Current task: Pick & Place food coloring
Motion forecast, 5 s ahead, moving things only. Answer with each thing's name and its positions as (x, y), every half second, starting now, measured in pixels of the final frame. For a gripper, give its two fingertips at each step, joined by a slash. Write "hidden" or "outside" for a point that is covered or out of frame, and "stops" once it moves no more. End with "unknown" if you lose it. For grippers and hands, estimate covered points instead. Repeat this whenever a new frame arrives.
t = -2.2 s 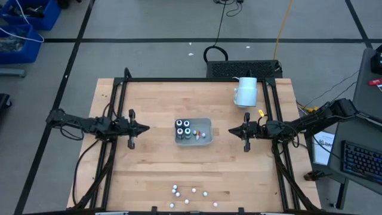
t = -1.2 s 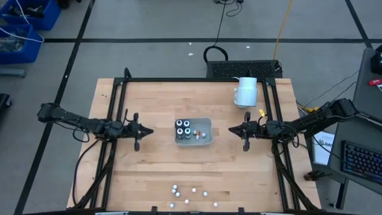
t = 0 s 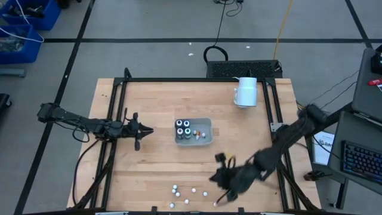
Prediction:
robot's right gripper: (209, 178)/(209, 178) (214, 207)/(214, 207) (217, 212)/(214, 202) (216, 209)/(213, 200) (215, 207)/(212, 200) (214, 206)/(213, 204) (209, 186)/(209, 184) (197, 137)/(197, 134) (197, 126)/(198, 124) (201, 126)/(202, 124) (201, 125)/(202, 123)

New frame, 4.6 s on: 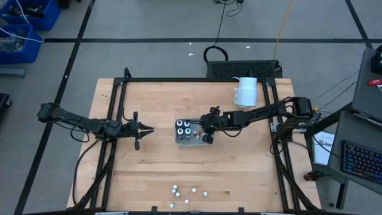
robot's left gripper: (155, 129)/(155, 131) (155, 129)/(155, 131) (155, 129)/(155, 131) (155, 129)/(155, 131) (155, 129)/(155, 131) (155, 128)/(155, 129) (154, 127)/(155, 129) (154, 126)/(155, 128) (154, 125)/(154, 127) (157, 150)/(157, 150) (173, 186)/(172, 191)
robot's right gripper: (201, 126)/(202, 124) (201, 125)/(202, 123) (201, 127)/(202, 124) (202, 127)/(202, 124) (201, 127)/(202, 124) (206, 133)/(206, 129) (222, 139)/(222, 138) (228, 141)/(228, 141) stops

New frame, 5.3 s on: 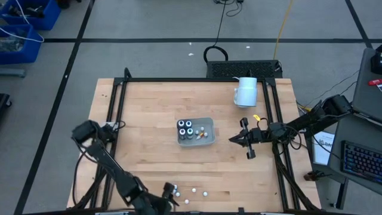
small white-capped food coloring bottle: (172, 205) hidden hidden hidden hidden hidden hidden (163, 168) (164, 152) (183, 137) hidden
robot's left gripper: (180, 207)/outside (180, 210)/outside (176, 202)/(174, 213) (174, 199)/(172, 210) (175, 201)/(173, 212) (175, 202)/(173, 211) (173, 206)/(173, 209) (170, 177)/(170, 180) (163, 144)/(163, 147) (190, 130)/(190, 133) (207, 120)/(208, 123)
robot's right gripper: (229, 140)/(229, 140) (229, 140)/(229, 140) (229, 140)/(229, 140) (229, 141)/(229, 141) (229, 141)/(229, 141) (229, 141)/(229, 141) (229, 141)/(229, 141) (229, 141)/(229, 141) (229, 141)/(229, 141) (228, 133)/(228, 133) (228, 130)/(228, 130)

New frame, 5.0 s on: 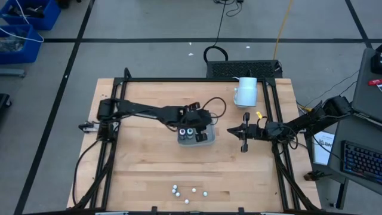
robot's left gripper: (207, 120)/(208, 123) (209, 123)/(210, 125) (208, 123)/(209, 126) (208, 123)/(208, 126) (208, 126)/(208, 128) (208, 126)/(209, 129) (211, 122)/(212, 129) (172, 118)/(172, 118) (157, 125)/(157, 125) (150, 121)/(150, 121) (150, 122)/(150, 123)
robot's right gripper: (228, 130)/(228, 130) (228, 129)/(228, 129) (229, 128)/(229, 128) (229, 128)/(229, 128) (228, 128)/(228, 128) (228, 129)/(228, 129) (228, 129)/(228, 129) (228, 129)/(228, 129) (228, 129)/(228, 129) (228, 129)/(228, 129) (221, 134)/(221, 134)

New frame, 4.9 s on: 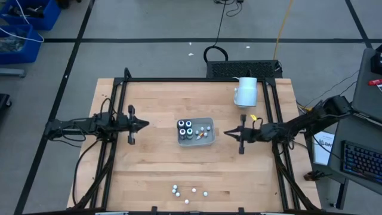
small white-capped food coloring bottle: (205, 193) (205, 193) (205, 193) (205, 193) (205, 193) (205, 193) (204, 193) (204, 172) hidden hidden hidden
robot's right gripper: (223, 132)/(223, 132) (210, 169)/(210, 169) (203, 186)/(202, 185) (206, 198)/(202, 189) (205, 199)/(202, 191) (203, 199)/(201, 192) (204, 195)/(203, 192) (201, 182)/(200, 179) (201, 135)/(202, 133) (196, 125)/(196, 123) (195, 125)/(196, 122)

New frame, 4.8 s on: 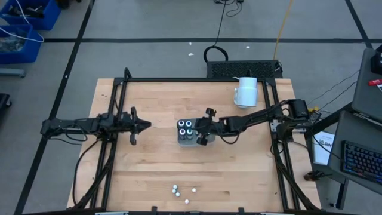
robot's left gripper: (152, 124)/(152, 125) (152, 123)/(152, 125) (152, 122)/(152, 124) (152, 122)/(152, 124) (152, 122)/(152, 123) (152, 121)/(152, 123) (152, 122)/(152, 123) (152, 122)/(152, 123) (152, 122)/(152, 124) (157, 138)/(157, 138) (190, 161)/(190, 162)
robot's right gripper: (195, 124)/(196, 122) (196, 125)/(197, 123) (195, 126)/(196, 124) (195, 125)/(196, 123) (195, 126)/(196, 123) (194, 124)/(196, 120) (212, 128)/(212, 126) (232, 123)/(232, 123) stops

